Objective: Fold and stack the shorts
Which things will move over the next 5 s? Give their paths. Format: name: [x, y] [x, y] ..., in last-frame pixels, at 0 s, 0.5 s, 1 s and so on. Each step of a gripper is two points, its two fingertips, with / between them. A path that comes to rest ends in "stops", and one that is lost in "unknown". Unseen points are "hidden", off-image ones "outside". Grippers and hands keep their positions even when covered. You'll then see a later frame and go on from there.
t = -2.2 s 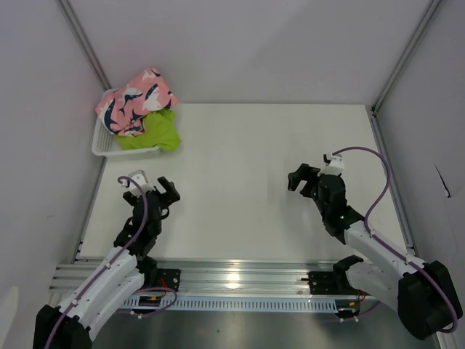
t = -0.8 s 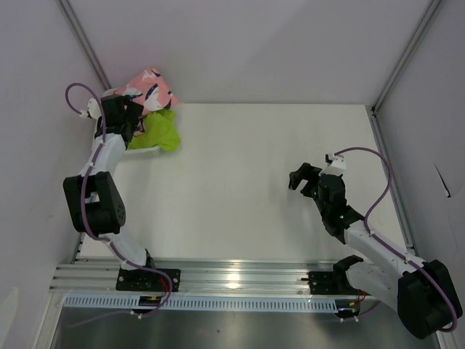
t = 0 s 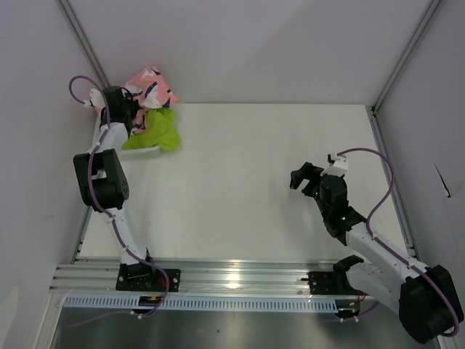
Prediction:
pink shark-print shorts: [137, 100] [139, 104] [139, 105] [139, 105] [138, 103] [136, 100] [151, 112] [204, 147] [241, 167] [236, 167] [236, 167]
robot's left gripper: [135, 103]/[135, 103] [120, 70]/[120, 70] [119, 75]/[129, 52] [137, 117]/[144, 95] [139, 120]/[144, 99] [137, 100]/[137, 100] [136, 67]/[136, 67] [195, 85]/[195, 85] [209, 129]/[224, 114] [200, 132]/[219, 121] [195, 167]/[216, 159]
robot's right gripper: [293, 172]/[314, 178] [294, 173]/[315, 179] [293, 174]/[315, 180] [293, 175]/[315, 181] [291, 174]/[313, 180] [291, 175]/[313, 181] [291, 175]/[312, 181] [294, 171]/[316, 177] [291, 173]/[313, 178] [270, 180]/[286, 183] [264, 181]/[274, 185]

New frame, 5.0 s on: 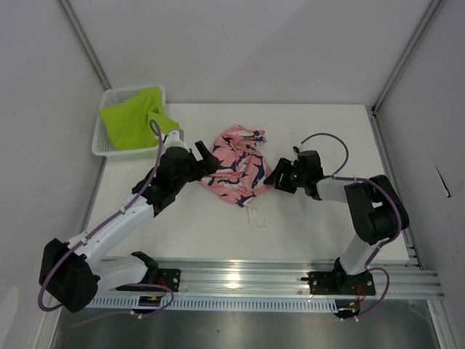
pink shark-print shorts: [236, 167] [237, 168] [237, 186] [248, 200] [248, 202] [240, 202] [227, 198] [222, 196] [220, 197] [219, 199] [223, 198]
robot's left gripper: [195, 167]/[217, 160] [203, 168]/[226, 167] [214, 177]/[237, 180] [210, 190]/[231, 196] [223, 197]/[244, 208] [227, 197]/[230, 198] [211, 195]/[211, 195] [208, 198]/[208, 198] [203, 203]/[203, 203] [202, 207]/[202, 207] [201, 206]/[201, 206]
robot's right gripper: [265, 182]/[275, 186] [267, 184]/[267, 184] [252, 179]/[254, 179] [241, 185]/[241, 185] [233, 192]/[233, 192] [225, 190]/[226, 190] [252, 171]/[264, 172] [245, 173]/[259, 174] [247, 153]/[258, 158] [239, 143]/[246, 147] [235, 140]/[239, 141]

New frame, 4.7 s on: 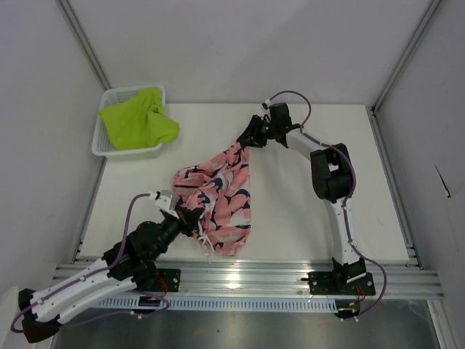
pink shark-print shorts: [219, 199] [225, 198] [231, 196] [233, 198] [231, 201] [236, 200] [246, 196] [256, 193] [260, 187] [262, 182] [262, 182]
robot's left gripper: [202, 207]/[202, 207] [199, 206]/[199, 206] [194, 198]/[194, 198] [194, 193]/[194, 193] [189, 201]/[189, 201] [189, 203]/[191, 203] [191, 200]/[209, 211] [219, 210]/[234, 229] [243, 221]/[257, 245] [264, 227]/[278, 249] [249, 234]/[259, 250]
robot's right gripper: [238, 142]/[242, 145] [236, 142]/[236, 142] [275, 139]/[275, 139] [284, 177]/[290, 182] [281, 173]/[288, 179] [282, 173]/[282, 173] [309, 157]/[309, 157] [312, 158]/[312, 158] [314, 150]/[314, 150] stops

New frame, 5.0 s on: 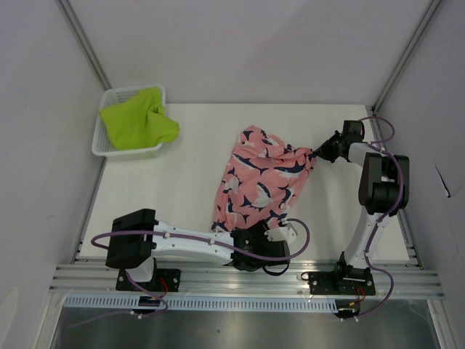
pink shark-print shorts: [262, 182] [262, 182] [262, 182] [262, 182] [265, 180] [266, 172] [272, 168] [267, 167] [256, 148] [267, 133] [271, 179]
robot's left gripper: [249, 234]/[260, 250] [247, 235]/[257, 248] [248, 238]/[258, 252] [251, 240]/[253, 243] [250, 231]/[250, 231] [216, 167]/[216, 167] [161, 149]/[161, 149] [178, 120]/[178, 120] [182, 98]/[182, 98] [151, 123]/[151, 123] [185, 101]/[185, 101]
robot's right gripper: [315, 153]/[315, 153] [315, 153]/[315, 153] [315, 153]/[315, 153] [315, 153]/[315, 153] [318, 151]/[318, 151] [351, 92]/[351, 92] [402, 104]/[402, 104] [379, 84]/[379, 84] [374, 59]/[374, 59] [434, 93]/[434, 93] [388, 67]/[388, 67]

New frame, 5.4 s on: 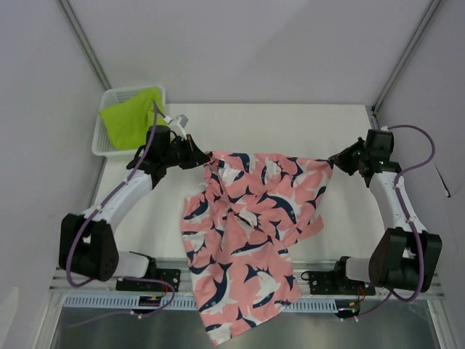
pink shark-print shorts: [251, 230] [252, 197] [254, 184] [255, 181] [255, 180] [254, 182] stops
robot's left gripper: [209, 159]/[209, 159] [219, 129]/[221, 128] [206, 128]/[224, 125] [193, 158]/[213, 154] [191, 166]/[202, 164] [189, 173]/[190, 173] [179, 176]/[196, 171] [172, 183]/[189, 175] [178, 183]/[192, 175] [181, 182]/[192, 175] [182, 181]/[190, 177]
robot's right gripper: [331, 158]/[331, 158] [326, 132]/[326, 132] [321, 123]/[332, 138] [303, 138]/[308, 142] [317, 157]/[317, 157] [326, 160]/[326, 160] [314, 153]/[319, 155] [266, 202]/[274, 200] [248, 249]/[258, 239] [251, 277]/[260, 264] [258, 270]/[260, 268]

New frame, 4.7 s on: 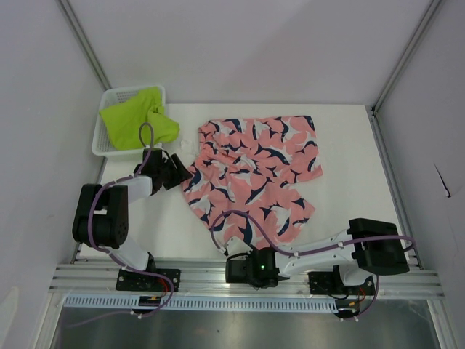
pink shark-print shorts: [251, 183] [253, 183] [254, 183] [254, 182] [255, 182] [255, 183] [247, 178] [247, 166] [249, 158] [246, 151] [242, 146]
robot's left gripper: [181, 182]/[191, 176] [183, 181]/[189, 178] [181, 182]/[192, 175] [178, 181]/[193, 172] [187, 177]/[191, 174] [187, 180]/[187, 180] [172, 184]/[172, 184] [168, 162]/[168, 162] [172, 151]/[172, 151] [172, 138]/[172, 138] [169, 130]/[169, 130]
robot's right gripper: [255, 277]/[262, 266] [260, 269]/[260, 269] [258, 268]/[258, 268] [257, 263]/[257, 263] [259, 263]/[259, 263] [260, 271]/[260, 271] [264, 229]/[264, 229] [296, 181]/[296, 181] [304, 141]/[304, 141] [297, 111]/[297, 111] [287, 102]/[287, 102]

